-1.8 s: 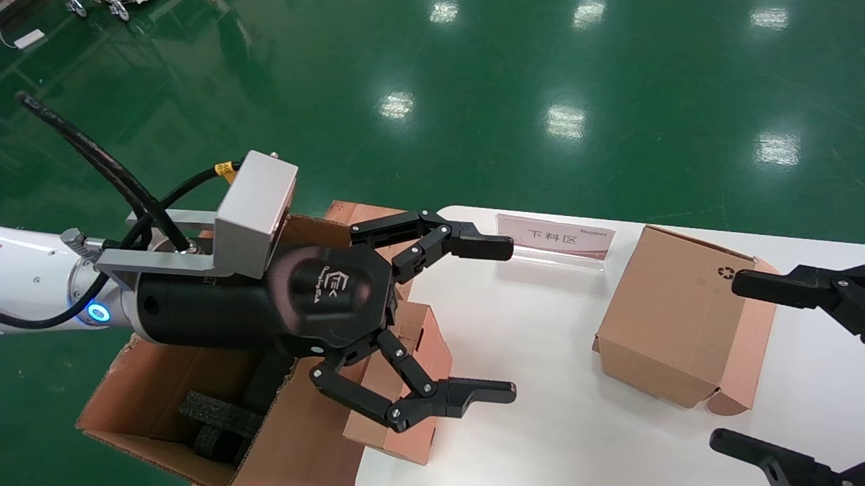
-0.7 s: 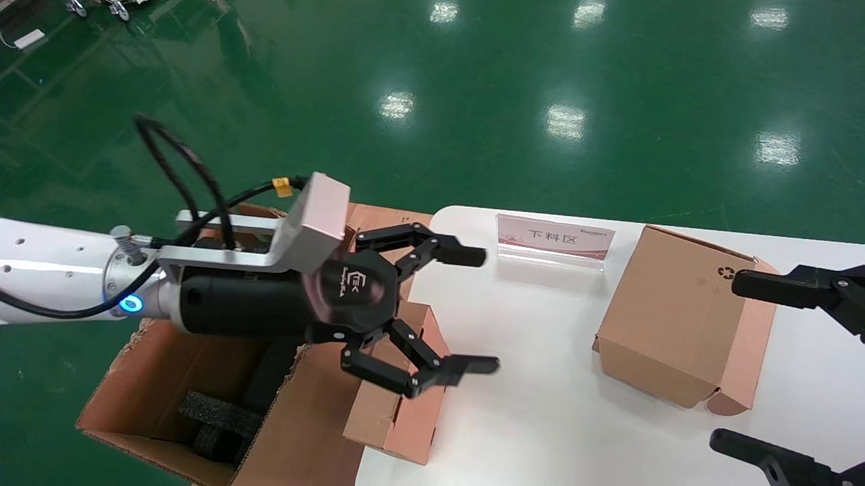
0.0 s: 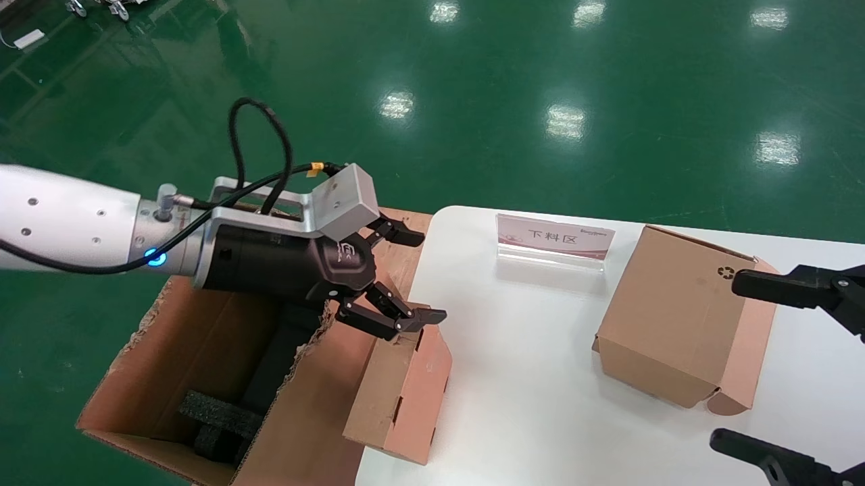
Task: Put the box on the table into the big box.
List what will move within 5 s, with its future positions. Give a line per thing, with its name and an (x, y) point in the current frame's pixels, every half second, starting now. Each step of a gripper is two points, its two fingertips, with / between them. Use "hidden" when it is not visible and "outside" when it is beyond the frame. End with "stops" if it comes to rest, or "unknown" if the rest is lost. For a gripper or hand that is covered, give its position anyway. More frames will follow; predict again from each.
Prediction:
robot's left gripper: (444, 324)/(434, 256) (420, 334)/(404, 279) (389, 310)/(361, 260) (387, 324)/(356, 273) (394, 369)/(359, 315) (388, 393)/(352, 337) (387, 416)/(350, 359) (399, 431)/(358, 376) (421, 414)/(379, 367) (432, 399)/(390, 356) (434, 396)/(393, 355)

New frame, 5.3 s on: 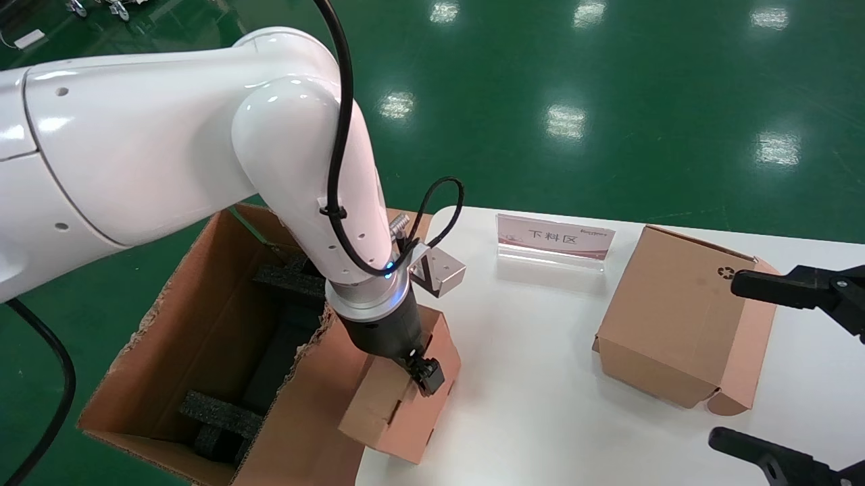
small cardboard box: (400, 382) (399, 374) (401, 335) (375, 196) (291, 117) (227, 164) (192, 191) (203, 275) (214, 310) (231, 316) (236, 329)
robot's left gripper: (432, 395)/(395, 357) (425, 387)/(403, 365) (422, 335)/(411, 327) (400, 197)/(389, 192) (304, 121)/(294, 115) (240, 162)/(229, 156) (209, 183)/(198, 177) (219, 259)/(209, 254) (231, 301)/(222, 297) (251, 307)/(243, 304) (259, 322)/(251, 318)
robot's right gripper: (823, 469)/(831, 313) (816, 459)/(825, 316) (796, 428)/(804, 331) (784, 390)/(787, 356) (783, 376)/(783, 369) (783, 376)/(783, 369) (784, 391)/(788, 355) (796, 427)/(804, 331) (815, 458)/(824, 317) (823, 468)/(831, 313) (824, 469)/(832, 312)

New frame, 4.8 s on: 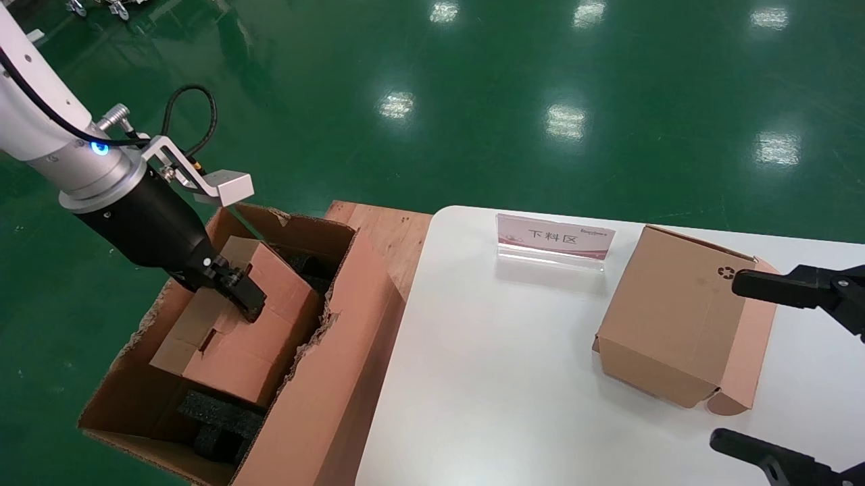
small cardboard box: (235, 323) (238, 337) (231, 331) (215, 322) (202, 312) (206, 307) (207, 311) (211, 320) (211, 323) (212, 324) (222, 333)
robot's left gripper: (257, 315)/(249, 311) (259, 330)/(251, 326) (248, 321)/(240, 318) (225, 312)/(216, 309) (219, 301)/(210, 298) (220, 295)/(212, 292) (222, 299)/(213, 296) (223, 309)/(216, 306) (224, 314)/(216, 311) (224, 315)/(216, 311) (229, 317)/(210, 309)

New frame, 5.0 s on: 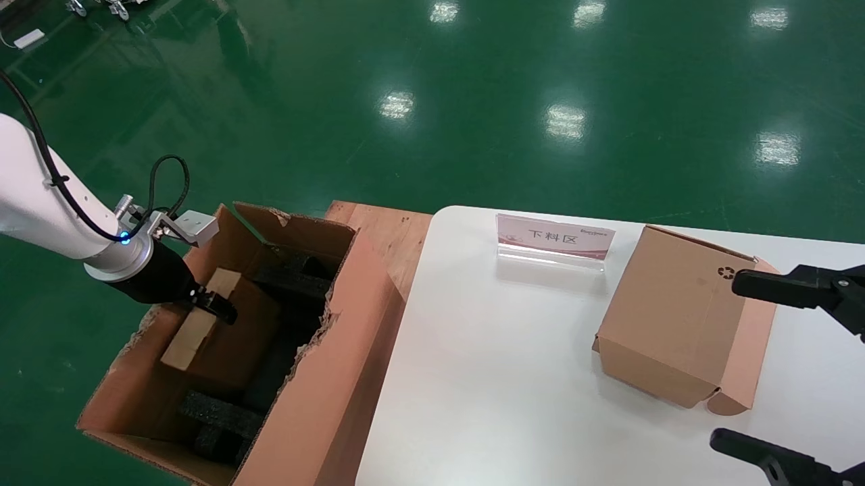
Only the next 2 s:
small cardboard box: (222, 333) (240, 350) (254, 363) stops
robot's left gripper: (229, 317)/(210, 309) (235, 318)/(201, 304) (247, 295)/(207, 282) (263, 220)/(227, 214) (259, 142)/(233, 144)

